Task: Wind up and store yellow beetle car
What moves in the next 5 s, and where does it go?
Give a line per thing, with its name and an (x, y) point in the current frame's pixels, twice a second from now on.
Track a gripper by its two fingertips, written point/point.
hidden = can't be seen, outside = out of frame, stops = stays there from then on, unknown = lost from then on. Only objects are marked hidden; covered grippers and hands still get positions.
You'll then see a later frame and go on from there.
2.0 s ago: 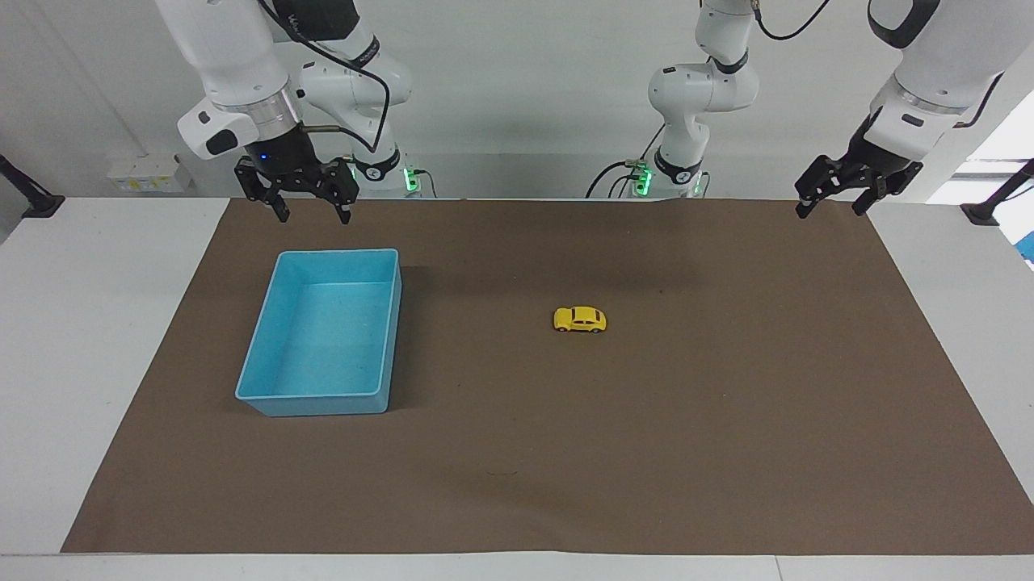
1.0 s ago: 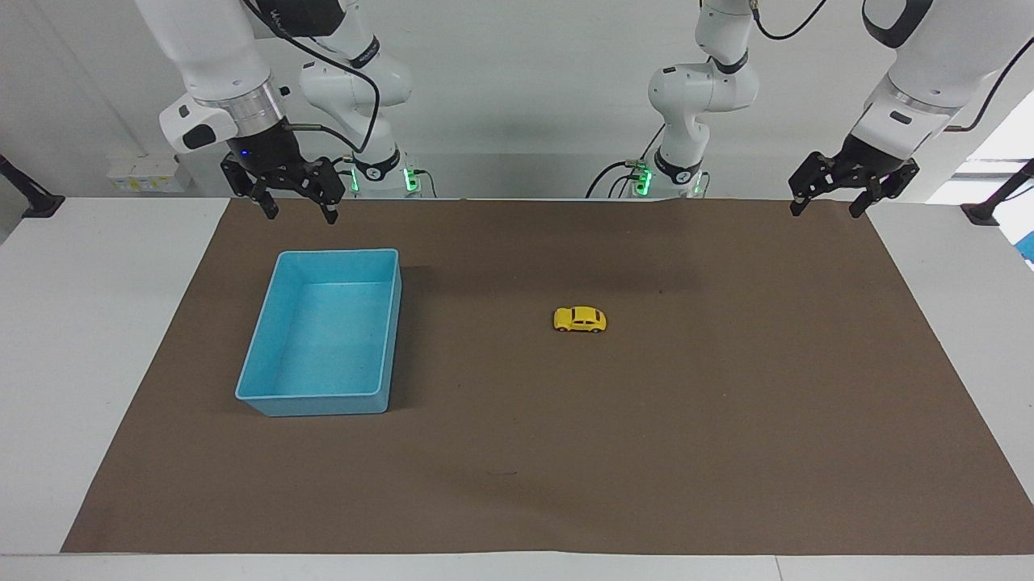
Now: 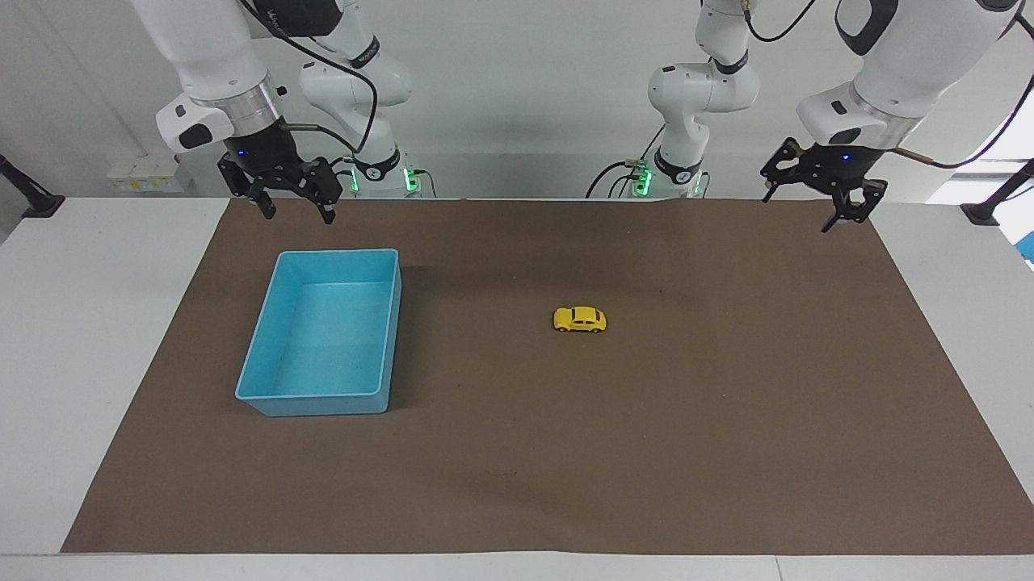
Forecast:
yellow toy beetle car: (580, 320) (580, 320) (580, 320) (580, 320) (580, 320) (580, 320) (580, 320) (581, 320) (603, 322) (630, 325) (643, 327)
robot's left gripper: (752, 209)/(798, 244) (725, 246)/(751, 290) (674, 284)/(689, 325) (624, 294)/(631, 332) (592, 301)/(598, 336) (580, 298)/(585, 332) (579, 307)/(582, 328) (581, 310)/(584, 326) (601, 313)/(605, 329) (632, 317)/(636, 334) (655, 321)/(660, 338)

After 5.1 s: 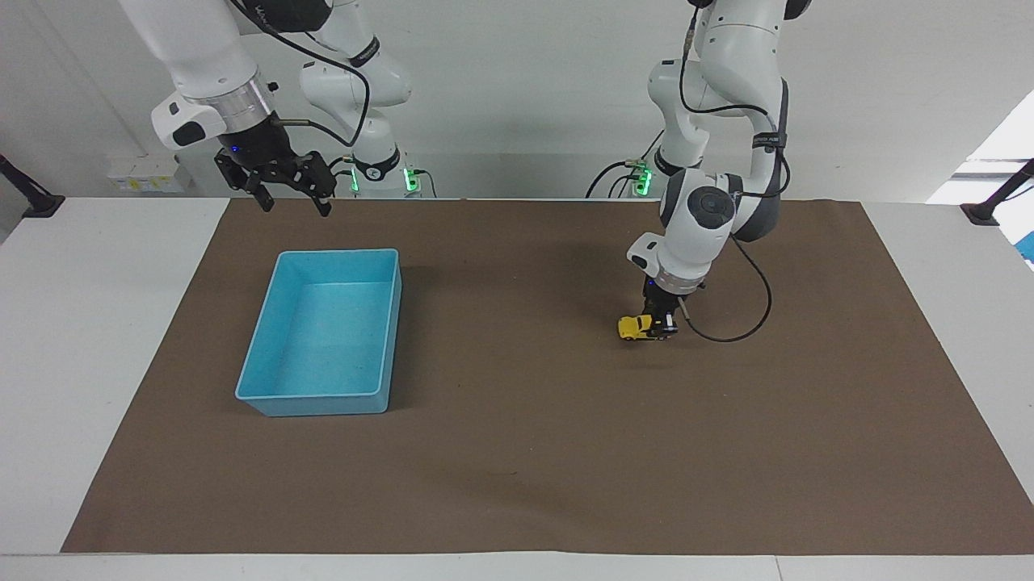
yellow toy beetle car: (645, 328) (642, 329) (514, 326) (433, 324) (425, 324) (423, 324) (423, 324) (423, 324) (423, 324) (426, 325) (434, 323)
robot's left gripper: (660, 321)/(665, 338) (682, 306)/(696, 343) (691, 303)/(729, 333) (729, 304)/(782, 313) (772, 260)/(827, 264) (781, 221)/(837, 224) stops
robot's right gripper: (270, 207)/(324, 212) (270, 207)/(323, 211) (270, 212)/(327, 206) (295, 211)/(346, 185) (322, 233)/(353, 195) (386, 272)/(402, 233) (403, 302)/(411, 264) (412, 327)/(420, 290) (427, 338)/(431, 310) (430, 333)/(433, 315) (443, 332)/(445, 313)

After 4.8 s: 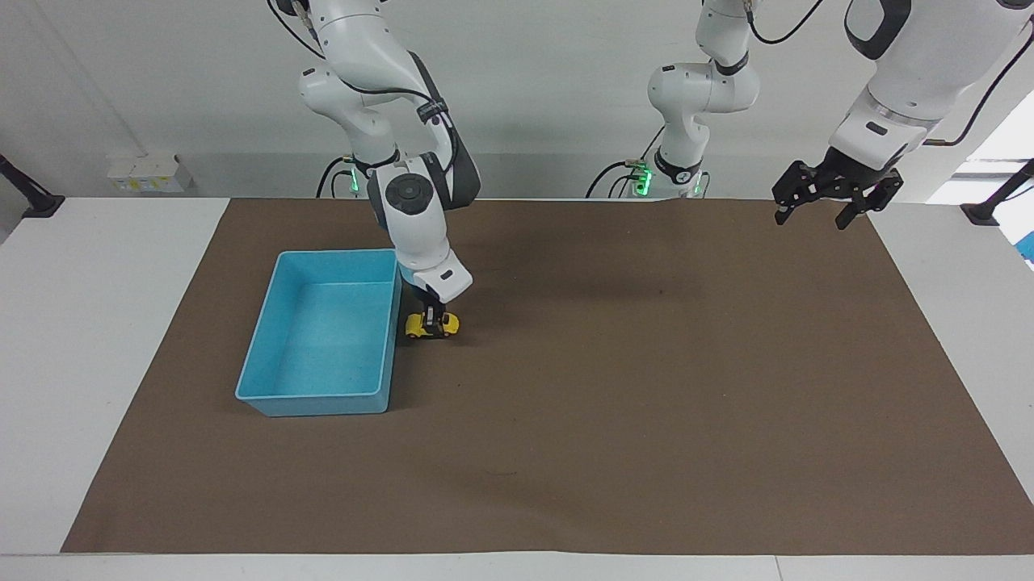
yellow toy beetle car: (431, 326) (437, 319) (425, 306) (385, 299) (337, 305) (346, 311) (342, 316) (343, 320) stops
robot's right gripper: (441, 332)/(443, 314) (442, 327)/(445, 308) (434, 312)/(438, 292) (378, 306)/(383, 284) (336, 313)/(341, 292) (352, 318)/(354, 299) (347, 322)/(350, 303) (349, 326)/(351, 307) (349, 333)/(354, 302) (350, 331)/(362, 292) (322, 313)/(354, 276)

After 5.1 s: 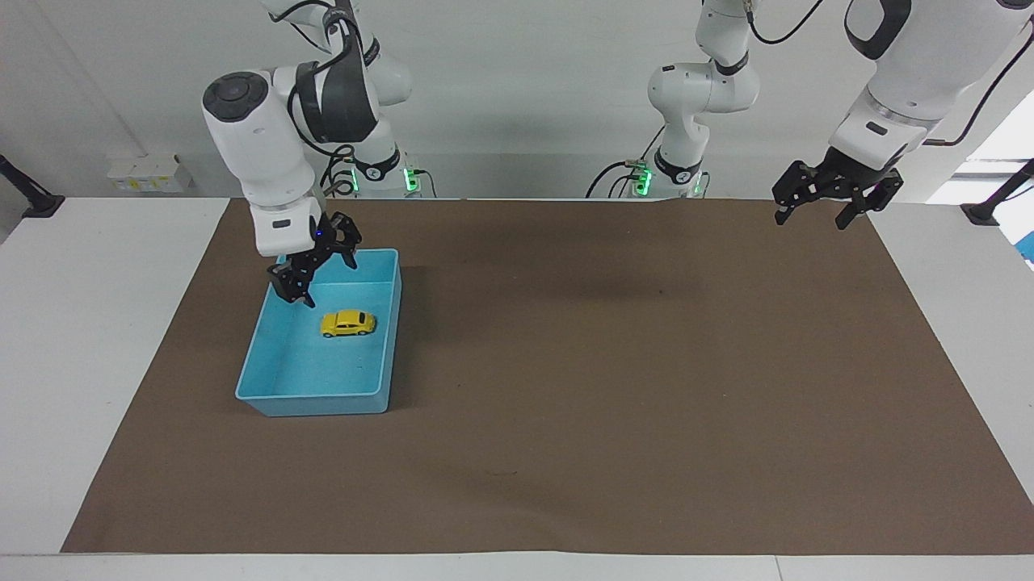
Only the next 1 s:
robot's right gripper: (310, 302)/(349, 268) (288, 261)/(342, 240) (280, 246)/(337, 238)

